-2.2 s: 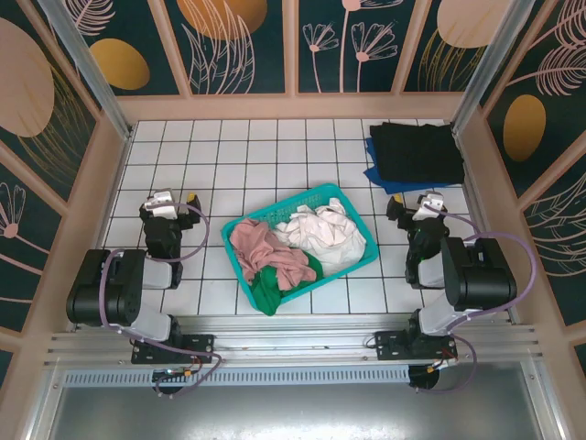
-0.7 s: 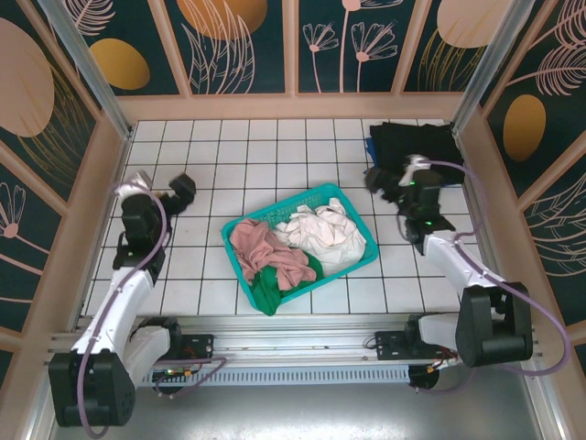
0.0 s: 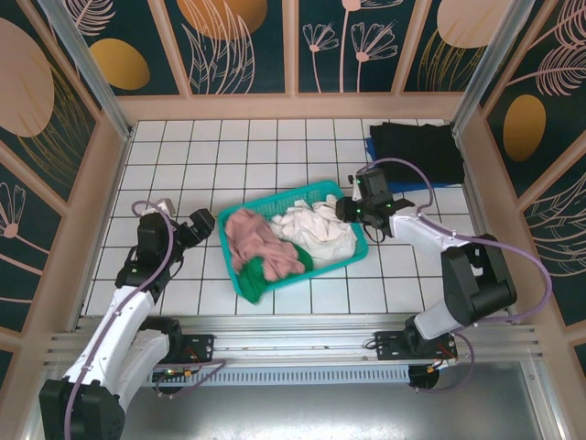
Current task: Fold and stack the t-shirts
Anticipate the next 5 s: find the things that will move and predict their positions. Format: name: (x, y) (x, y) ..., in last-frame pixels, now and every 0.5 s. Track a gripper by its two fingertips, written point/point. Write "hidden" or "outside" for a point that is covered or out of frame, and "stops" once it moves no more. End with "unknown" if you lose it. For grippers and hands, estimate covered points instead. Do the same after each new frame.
teal plastic basket: (291, 236) (277, 198) (277, 194) (265, 192) (208, 180) (151, 168) (140, 166) stops
pink printed t-shirt: (260, 245) (246, 198) (243, 192) (233, 192) (184, 189) (135, 186) (129, 184) (134, 184) (135, 183) (135, 167) (202, 148)
white t-shirt: (317, 231) (301, 195) (299, 192) (287, 189) (224, 170) (161, 150) (149, 147) stops
green t-shirt: (268, 272) (248, 224) (245, 215) (238, 213) (202, 203) (167, 193) (158, 190) stops
robot's left gripper: (183, 229)/(207, 214) (222, 202)/(252, 201) (273, 210)/(299, 231) (284, 217)/(296, 233) (243, 186)/(247, 188) (185, 159)/(189, 160) (169, 148)/(188, 152) (110, 182)/(141, 165) (124, 184)/(128, 182) (118, 129)/(118, 128) outside
robot's right gripper: (340, 208)/(348, 208) (324, 175)/(335, 176) (369, 170)/(391, 179) (377, 191)/(397, 202) (382, 191)/(402, 202) (383, 191)/(403, 202) (384, 192)/(404, 204) (380, 190)/(401, 199) (378, 192)/(398, 201) (377, 192)/(397, 201) (369, 177)/(388, 182)

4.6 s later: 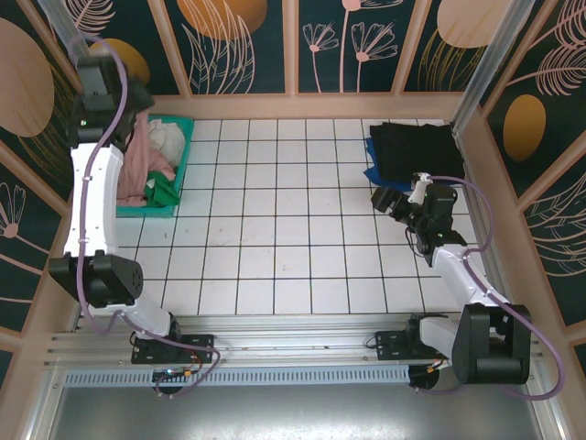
pink printed t-shirt: (135, 163) (219, 144) (284, 133) (278, 158) (279, 175) (291, 182) (287, 172) (301, 212) (304, 211) (286, 217) (274, 215)
robot's left gripper: (132, 90)/(132, 90) outside (243, 22)/(253, 21) (210, 171)/(238, 161) (252, 218)/(275, 216) (272, 191)/(272, 191) (227, 135)/(234, 134) (226, 185)/(257, 181) (285, 231)/(298, 234) (236, 202)/(248, 201) (242, 215)/(267, 215)
robot's right gripper: (375, 192)/(396, 200) (369, 173)/(389, 177) (356, 182)/(375, 185) (332, 209)/(349, 213) (312, 203)/(325, 204) (329, 187)/(329, 187) (369, 141)/(369, 141) (363, 191)/(363, 191) (378, 192)/(378, 192) (369, 193)/(377, 196) (327, 209)/(339, 210)

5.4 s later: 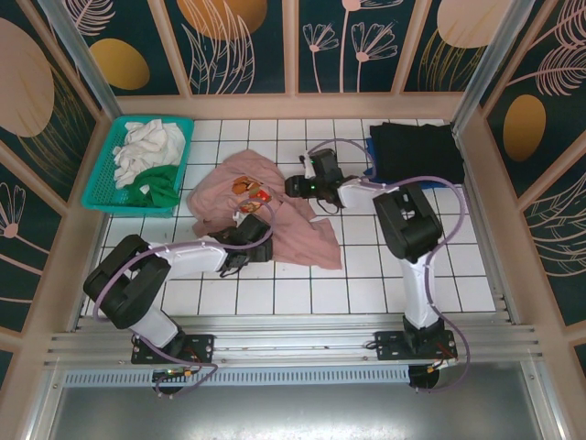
pink printed t-shirt: (266, 213) (279, 198) (293, 175) (287, 148) (283, 185) (283, 218) (282, 218) (281, 218) (279, 218) (274, 217) (266, 214)
robot's left gripper: (243, 247)/(266, 247) (254, 207)/(254, 207) (202, 117)/(202, 117) (189, 90)/(189, 90) (188, 151)/(214, 144) (211, 201)/(234, 196) (231, 200)/(233, 199) (220, 202)/(220, 202) (212, 201)/(212, 201) (204, 191)/(204, 191) (204, 184)/(204, 184)
robot's right gripper: (288, 187)/(301, 186) (302, 190)/(302, 190) (355, 109)/(355, 109) (366, 100)/(367, 100) (345, 104)/(360, 108) (341, 184)/(361, 187) (361, 171)/(382, 174) (379, 163)/(398, 165) (381, 163)/(401, 166) (342, 215)/(363, 218) (337, 201)/(338, 201)

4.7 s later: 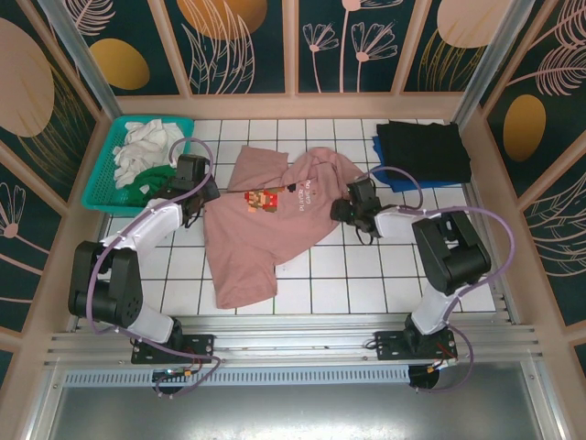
pink printed t-shirt: (271, 215) (263, 214) (285, 188) (291, 199) (293, 203) (296, 205) (275, 207) (281, 235) (281, 235) (281, 235) (285, 227)
robot's left gripper: (203, 186)/(203, 186) (197, 178)/(197, 178) (186, 140)/(192, 137) (187, 192)/(212, 183) (221, 237)/(236, 233) (230, 207)/(230, 207) (186, 177)/(186, 177) (201, 220)/(201, 220) (201, 219)/(201, 219) (201, 219)/(201, 219) (201, 198)/(201, 198)
robot's right gripper: (338, 210)/(356, 213) (343, 192)/(343, 192) (350, 133)/(361, 136) (354, 184)/(375, 189) (337, 229)/(356, 230) (364, 222)/(364, 222) (412, 195)/(417, 197) (356, 200)/(375, 204) (323, 193)/(335, 193) (320, 194)/(333, 194) (339, 176)/(339, 176)

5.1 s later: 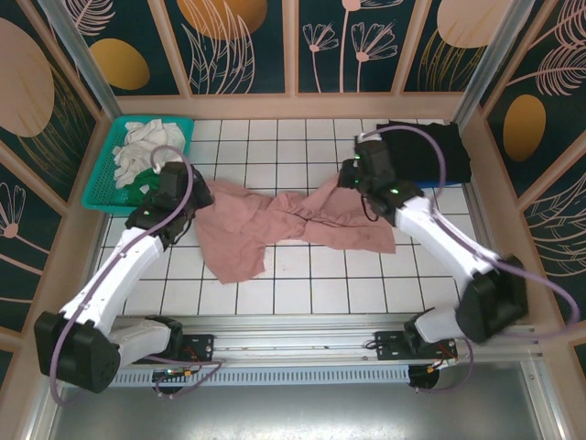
pink printed t-shirt: (286, 225) (298, 183) (298, 99) (306, 155) (303, 164) (302, 165) (299, 170) (296, 176) (294, 179) (290, 175) (285, 163)
robot's left gripper: (197, 187)/(197, 187) (169, 111)/(169, 111) (186, 61)/(187, 61) (202, 204)/(215, 196) (212, 209)/(227, 201) (226, 187)/(226, 187) (201, 157)/(207, 153) (199, 201)/(220, 192) (206, 216)/(217, 211) (206, 204)/(206, 204) (179, 157)/(179, 157)
robot's right gripper: (349, 165)/(349, 165) (420, 114)/(420, 114) (409, 64)/(409, 64) (384, 199)/(385, 199) (384, 196)/(384, 196) (385, 194)/(385, 194) (403, 171)/(404, 171) (401, 184)/(401, 184) (400, 188)/(400, 188) (403, 186)/(403, 186) (412, 145)/(412, 145)

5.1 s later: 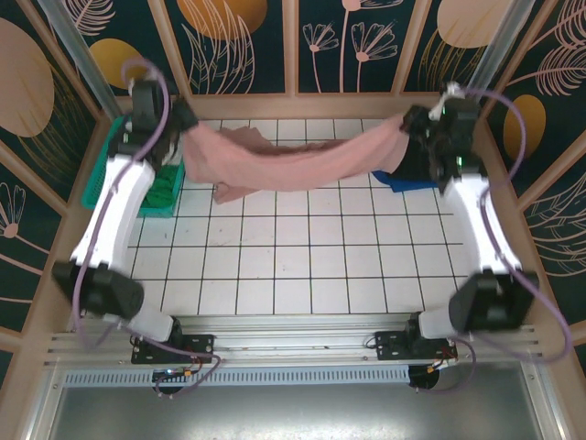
pink printed t-shirt: (284, 160) (272, 142) (277, 188) (285, 211) stops
robot's left gripper: (180, 112)/(180, 112) (138, 76)/(138, 76) (190, 239)/(190, 239) (190, 233)/(202, 223) (215, 175)/(225, 168) (223, 150)/(232, 144) (210, 150)/(224, 142) (199, 216)/(215, 208) (198, 259)/(203, 255) (197, 243)/(198, 243) (194, 260)/(201, 255)
robot's right gripper: (412, 111)/(412, 111) (407, 102)/(407, 102) (404, 223)/(408, 226) (359, 197)/(372, 201) (336, 172)/(340, 173) (368, 182)/(370, 183) (363, 178)/(367, 179) (343, 214)/(357, 216) (370, 243)/(387, 252) (377, 244)/(395, 257) (386, 255)/(403, 272)

